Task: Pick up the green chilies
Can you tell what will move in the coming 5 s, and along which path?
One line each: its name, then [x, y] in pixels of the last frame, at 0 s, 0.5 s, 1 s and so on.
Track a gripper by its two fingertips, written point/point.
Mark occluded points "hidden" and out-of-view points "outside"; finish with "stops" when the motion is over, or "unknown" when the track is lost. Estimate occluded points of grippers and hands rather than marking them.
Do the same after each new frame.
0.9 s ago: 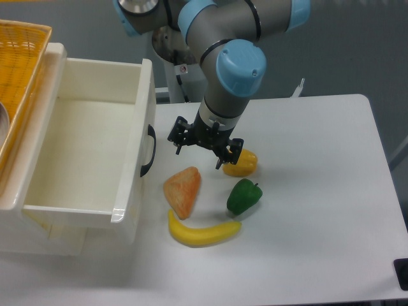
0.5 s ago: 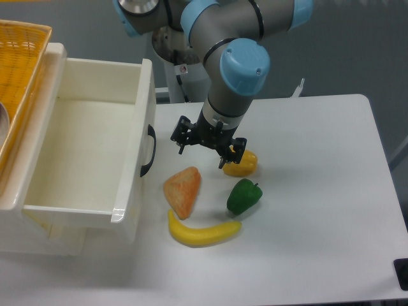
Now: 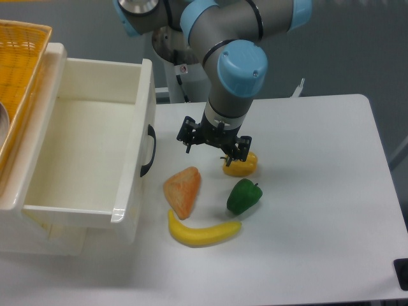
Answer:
gripper: [225, 161]/[189, 149] [227, 163]/[190, 152] [230, 165]/[193, 154] [230, 172]/[194, 161] [235, 182]/[204, 163] [248, 189]/[218, 169] [254, 204]/[225, 185] [256, 207]/[228, 188] [257, 207]/[229, 188] [255, 207]/[228, 188] [248, 203]/[235, 194]

